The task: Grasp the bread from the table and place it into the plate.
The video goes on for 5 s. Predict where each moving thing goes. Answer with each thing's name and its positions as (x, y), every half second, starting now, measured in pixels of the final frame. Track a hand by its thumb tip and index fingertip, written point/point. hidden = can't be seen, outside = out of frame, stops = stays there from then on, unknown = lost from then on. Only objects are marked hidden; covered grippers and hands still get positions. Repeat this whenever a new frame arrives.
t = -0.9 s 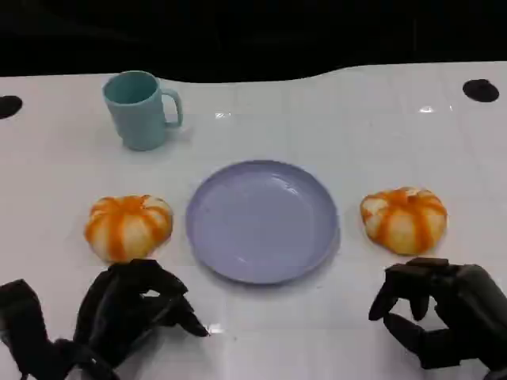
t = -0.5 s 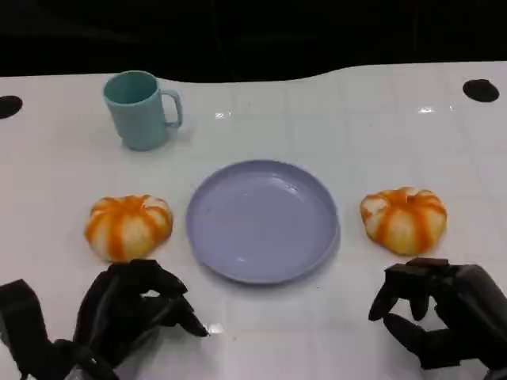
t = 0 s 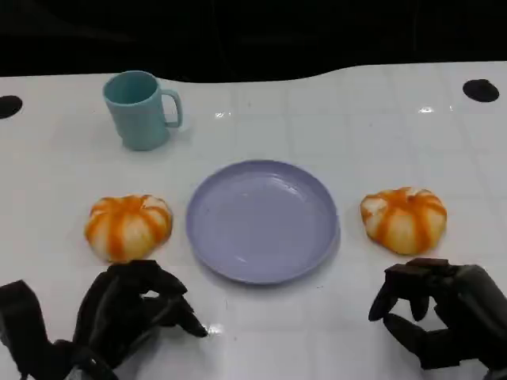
orange-striped bread bun: (404, 220) (404, 220) (404, 220) (404, 220) (404, 220) (404, 220) (404, 220) (405, 218) (400, 201) (363, 166) (315, 185)
right robot hand: (386, 317)/(372, 317) (382, 298)/(363, 282) (392, 284)/(365, 246) (412, 274)/(374, 211) (427, 266)/(380, 184) (416, 260)/(372, 187) (411, 261)/(371, 197) (410, 249)/(382, 206) (404, 233)/(380, 193) (365, 203)/(347, 161) (324, 222)/(299, 180)

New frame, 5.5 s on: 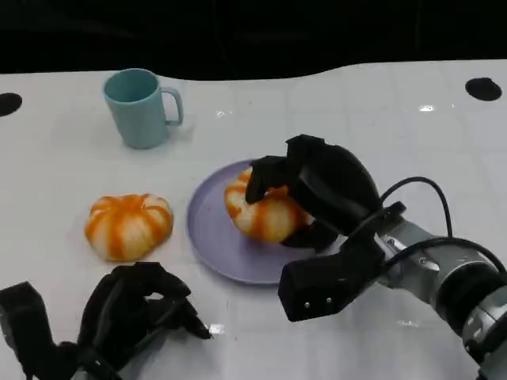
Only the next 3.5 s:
orange-striped bread bun: (268, 204) (267, 216) (266, 227) stops
right robot hand: (282, 241)/(250, 199) (276, 232)/(246, 179) (270, 222)/(241, 158) (298, 246)/(266, 178) (336, 279)/(308, 227) (368, 318)/(360, 300) (372, 335)/(376, 323) (371, 337)/(377, 326)

